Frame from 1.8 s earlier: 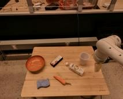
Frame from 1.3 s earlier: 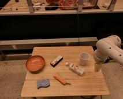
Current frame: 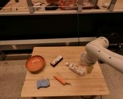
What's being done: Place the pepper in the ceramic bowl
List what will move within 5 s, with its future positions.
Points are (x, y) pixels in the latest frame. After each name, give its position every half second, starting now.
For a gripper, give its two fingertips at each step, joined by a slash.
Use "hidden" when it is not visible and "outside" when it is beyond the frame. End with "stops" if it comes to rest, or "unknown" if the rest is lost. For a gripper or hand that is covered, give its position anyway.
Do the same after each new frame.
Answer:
robot's right gripper: (87, 74)/(83, 59) (80, 76)/(75, 61) (75, 80)/(70, 66) (72, 83)/(66, 69) (69, 86)/(64, 72) (67, 87)/(62, 74) (67, 88)/(61, 74) (66, 88)/(61, 75) (66, 89)/(61, 76) (65, 87)/(62, 79) (63, 84)/(63, 83)

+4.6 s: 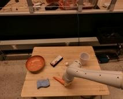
orange pepper: (60, 81) (59, 81) (57, 80) (56, 77) (53, 74) (50, 72) (48, 69) (45, 68) (42, 66) (38, 64) (37, 63)
robot's right gripper: (65, 86)/(62, 80) (63, 83)/(62, 82) (62, 81)/(61, 80) (60, 79)/(60, 77) (58, 76)/(57, 74) (55, 73)/(54, 72) (53, 71)/(52, 70) (50, 69)/(49, 68) (47, 67)/(46, 66) (43, 64)/(42, 63) (42, 63)/(41, 62)

